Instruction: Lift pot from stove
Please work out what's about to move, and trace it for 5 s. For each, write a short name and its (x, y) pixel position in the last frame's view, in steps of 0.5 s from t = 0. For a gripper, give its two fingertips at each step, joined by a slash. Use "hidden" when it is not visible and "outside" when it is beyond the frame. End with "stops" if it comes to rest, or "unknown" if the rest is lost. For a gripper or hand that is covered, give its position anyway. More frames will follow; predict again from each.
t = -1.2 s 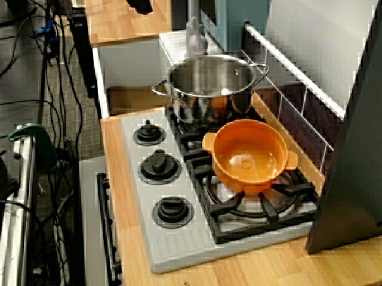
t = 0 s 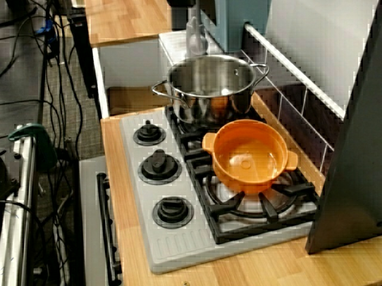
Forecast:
orange pot: (249, 156) (249, 156) (249, 156) (249, 156) (249, 156) (249, 156) (249, 156) (249, 156) (240, 150) (227, 143) (215, 121)
black robot gripper: (182, 6)/(181, 0) (195, 23)/(195, 14) (208, 40)/(208, 27) (243, 89)/(243, 75) (245, 116)/(247, 102) (242, 130)/(245, 115) (239, 139)/(242, 125) (235, 141)/(238, 130) (229, 132)/(231, 124) (222, 122)/(224, 115) (213, 97)/(214, 92)

